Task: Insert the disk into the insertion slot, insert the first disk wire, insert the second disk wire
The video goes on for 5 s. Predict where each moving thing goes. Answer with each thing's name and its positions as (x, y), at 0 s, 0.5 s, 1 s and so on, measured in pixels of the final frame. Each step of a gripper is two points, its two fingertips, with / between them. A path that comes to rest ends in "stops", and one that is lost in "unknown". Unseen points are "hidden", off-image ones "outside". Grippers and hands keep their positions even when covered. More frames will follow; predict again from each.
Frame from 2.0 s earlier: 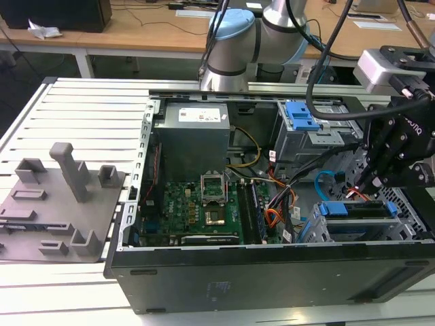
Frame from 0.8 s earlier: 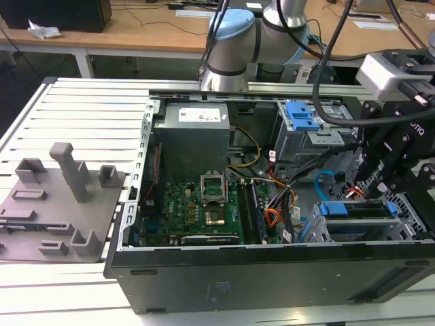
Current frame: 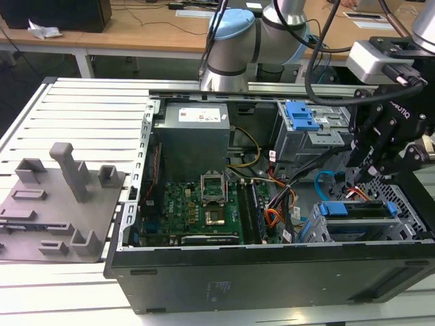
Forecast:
blue SATA cable: (326, 183) (326, 183) (326, 183) (326, 183) (326, 183) (326, 183) (327, 182) (329, 182) (330, 181) (332, 182) (334, 183)
gripper: (354, 162)/(363, 176) (349, 161)/(358, 174) (347, 166)/(356, 179) (342, 167)/(350, 180) (338, 169)/(346, 182) (339, 172)/(344, 179) (341, 174)/(343, 177) (341, 174)/(343, 177) (347, 174)/(349, 177) (352, 175)/(354, 178) (355, 179)/(357, 182)

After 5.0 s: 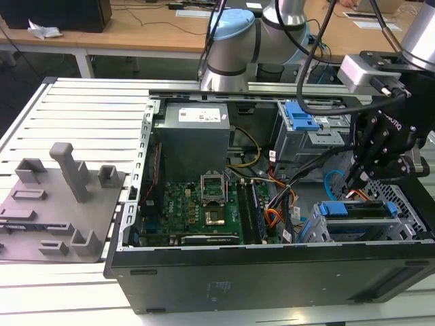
blue SATA cable: (334, 183) (336, 185) (339, 188) (340, 189) stops
gripper: (355, 179)/(357, 182) (358, 185)/(360, 188) (361, 191)/(364, 195) (363, 194)/(365, 198) (364, 197)/(366, 200) (364, 199)/(366, 203) (363, 198)/(365, 202) (361, 195)/(362, 199) (361, 194)/(363, 198) stops

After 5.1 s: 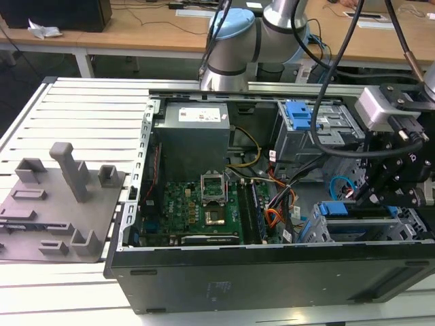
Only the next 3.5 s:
gripper: (363, 195)/(365, 199) (363, 195)/(365, 198) (362, 197)/(364, 201) (361, 196)/(364, 202) (366, 188)/(370, 196) (372, 185)/(372, 186) (371, 184)/(371, 184) (362, 184)/(362, 184)

